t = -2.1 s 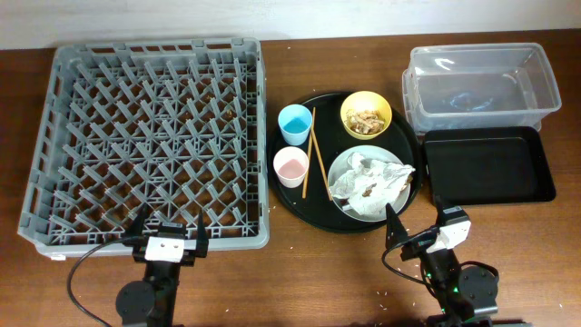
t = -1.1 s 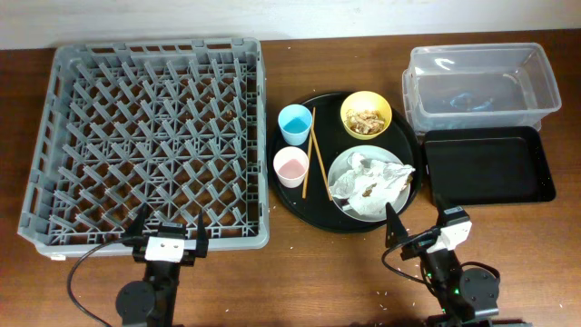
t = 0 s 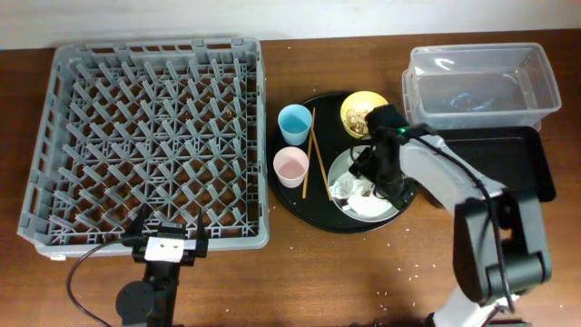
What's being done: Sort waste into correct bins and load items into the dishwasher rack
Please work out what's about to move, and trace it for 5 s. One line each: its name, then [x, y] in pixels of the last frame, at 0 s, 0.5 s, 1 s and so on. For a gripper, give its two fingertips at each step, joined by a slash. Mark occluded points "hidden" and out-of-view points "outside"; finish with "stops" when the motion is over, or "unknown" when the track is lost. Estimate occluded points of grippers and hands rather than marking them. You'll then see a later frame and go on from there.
crumpled white napkin: [368, 186] [424, 120] [467, 91] [455, 92] stops
gold wrapper: [368, 192] hidden hidden hidden [486, 94] hidden hidden [486, 94] [486, 94] [486, 94] hidden
yellow bowl: [366, 115] [366, 115] [366, 115] [366, 115] [366, 115] [402, 126] [454, 144] [477, 155] [495, 145] [477, 129] [431, 89]
beige food scraps: [365, 122] [365, 122] [365, 122] [365, 122] [365, 122] [403, 133] [459, 155] [480, 185] [489, 184] stops
robot's right gripper: [363, 176]/[395, 200] [393, 126]/[394, 126] [479, 55]/[482, 57] [337, 72]/[375, 69] [335, 122]/[347, 119] [352, 116]/[352, 116] [424, 138]/[424, 138] [492, 148]/[492, 148] [505, 140]/[505, 140] [511, 134]/[511, 134] [443, 92]/[443, 92]

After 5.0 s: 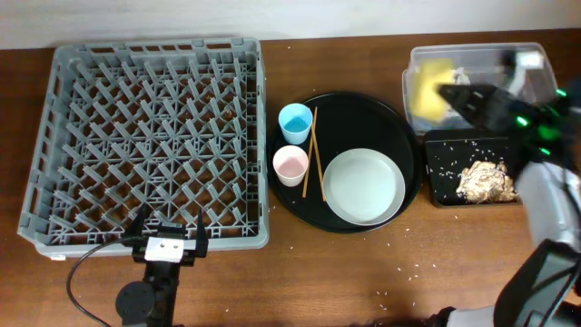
yellow bowl: [431, 89] [396, 103] [374, 113] [371, 117] stops
pink cup: [290, 166] [290, 166] [290, 166] [290, 166] [291, 171] [297, 157] [287, 136] [253, 131] [234, 134] [233, 142] [235, 189]
robot's left gripper: [146, 205]/[197, 210] [146, 205]/[197, 210] [146, 205]/[197, 210] [146, 205]/[197, 210] [143, 206]/[195, 209] [137, 177]/[187, 172] [233, 151]/[244, 131] [245, 154]/[243, 132] [242, 150]/[241, 135] [206, 137]/[222, 125] [218, 186]/[246, 183]
robot's right gripper: [443, 92]/[443, 92] [373, 104]/[374, 104] [343, 127]/[358, 122] [306, 141]/[333, 143] [306, 166]/[306, 166] [334, 141]/[335, 141] [299, 131]/[299, 131] [273, 125]/[273, 125] [242, 138]/[249, 137] [341, 110]/[354, 118] [346, 131]/[364, 138]

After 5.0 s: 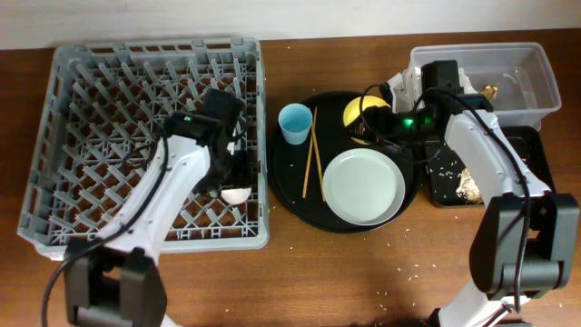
blue cup: [295, 124] [305, 124] [315, 124] [322, 116] [311, 97] [282, 89] [261, 94] [241, 98] [237, 114] [234, 130] [234, 146]
robot's left gripper: [218, 186]/[246, 183] [190, 133]/[237, 123] [182, 123]/[228, 112] [276, 114]/[294, 118] [284, 113]/[295, 110] [270, 105]/[273, 98] [269, 104]/[269, 96] [252, 98]/[252, 89] [251, 94]/[252, 90] [222, 126]/[246, 129] [220, 140]/[245, 143]
robot's right gripper: [346, 131]/[364, 138] [307, 105]/[336, 103] [307, 128]/[307, 128] [335, 124]/[335, 124] [313, 92]/[313, 92] [310, 68]/[310, 68] [268, 86]/[269, 86] [257, 99]/[257, 99] [264, 90]/[274, 96] [360, 128]/[401, 133] [362, 131]/[403, 136]

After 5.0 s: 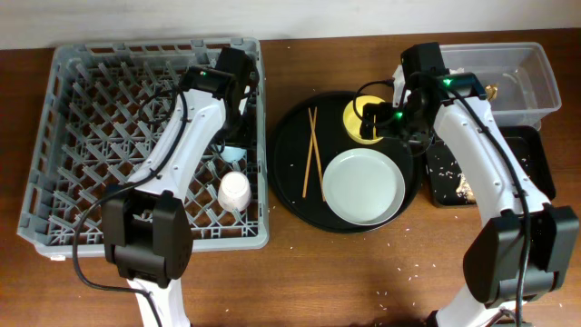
yellow bowl: [369, 120] [369, 120] [369, 120] [301, 65] [190, 40] [205, 60] [209, 60] [223, 67] [228, 69] hidden [237, 75]
pale grey plate: [364, 186] [364, 186] [364, 186] [352, 190] stops
robot's left gripper: [221, 140]/[244, 143] [229, 105]/[269, 108] [340, 125]/[357, 126] [283, 68]/[283, 68] [177, 48]/[177, 48] [201, 64]/[201, 64] [202, 62]/[202, 62] [227, 73]/[249, 73] [265, 69]/[302, 82] [218, 58]/[258, 62] [229, 90]/[264, 99]
robot's right gripper: [362, 131]/[403, 136] [365, 121]/[406, 126] [465, 107]/[511, 131] stops

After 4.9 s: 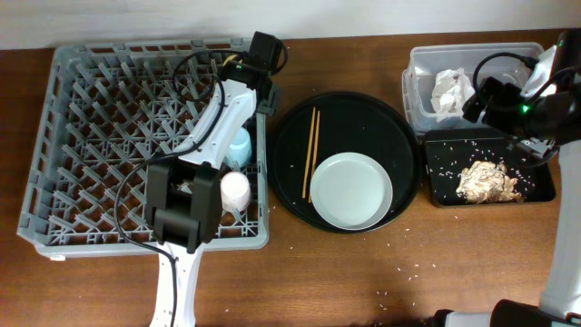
pale grey plate: [351, 191] [351, 191] [312, 154] [212, 64] [180, 32] [199, 53] [220, 77] stops
wooden chopstick: [310, 153] [310, 153] [309, 154] [308, 158] [308, 159] [308, 159] [308, 159] [311, 157] [312, 156] [326, 157] [326, 157]
wooden chopstick: [315, 156] [315, 156] [315, 157] [316, 160] [316, 162] [316, 162] [317, 162] [320, 161] [326, 161] stops
robot's left gripper: [229, 92]/[264, 101] [311, 121]/[343, 140] [348, 154]/[348, 154] [138, 25]/[138, 25] [155, 50]/[155, 50] [159, 53]/[189, 57] [304, 147]/[325, 151] [300, 131]/[315, 132] [294, 139]/[308, 143] [295, 137]/[317, 144] [311, 145]/[329, 148]

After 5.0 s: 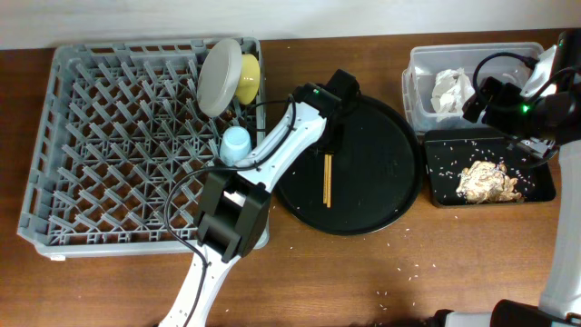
wooden chopstick: [326, 157] [325, 157] [324, 156] [324, 156] [323, 156] [320, 155] [312, 154] [312, 154] [273, 163] [234, 172] [195, 181]
robot's left gripper: [311, 145]/[329, 148] [311, 148]/[332, 151] [324, 132]/[345, 135] [308, 141]/[329, 146] [316, 146]/[335, 151] [315, 145]/[334, 149] [293, 126]/[312, 128] [304, 137]/[323, 141] [316, 129]/[316, 129] [213, 110]/[213, 110] [200, 143]/[210, 144]

